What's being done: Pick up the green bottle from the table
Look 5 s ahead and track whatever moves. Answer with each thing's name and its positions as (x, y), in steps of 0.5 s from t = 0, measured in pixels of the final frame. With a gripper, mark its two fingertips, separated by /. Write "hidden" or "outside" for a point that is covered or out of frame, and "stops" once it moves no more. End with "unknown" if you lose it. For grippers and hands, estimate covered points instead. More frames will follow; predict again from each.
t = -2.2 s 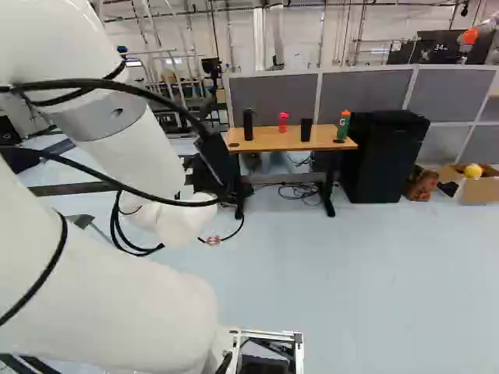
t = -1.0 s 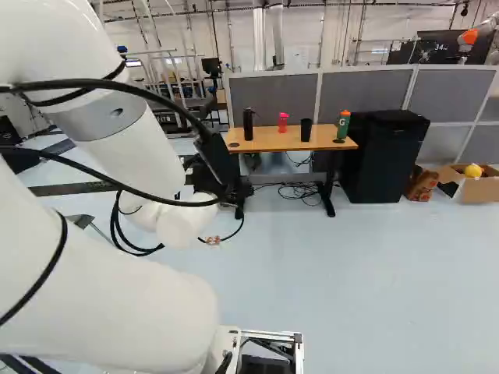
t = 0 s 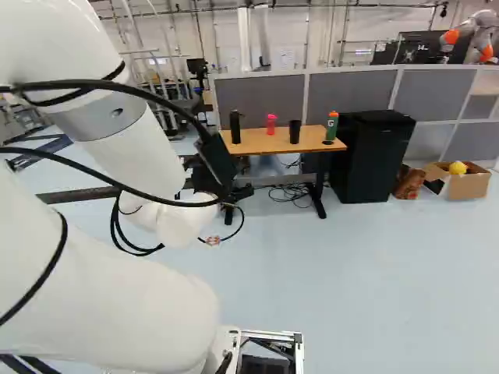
green bottle with orange cap: (332, 126) (296, 128) (259, 130) (240, 134) (229, 141) (227, 149) (229, 156) (233, 165) (234, 177) (233, 183) (232, 184)

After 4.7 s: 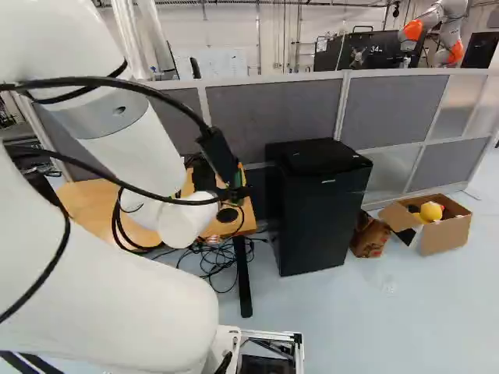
black robot gripper: (213, 187)/(250, 186) (217, 183)/(252, 182) (218, 182)/(249, 181) (219, 182)/(249, 181) (221, 183)/(248, 182) (222, 183)/(247, 182) (222, 181)/(245, 180) (222, 178)/(243, 178) (221, 175)/(242, 175) (220, 177)/(242, 176) (217, 182)/(241, 181)

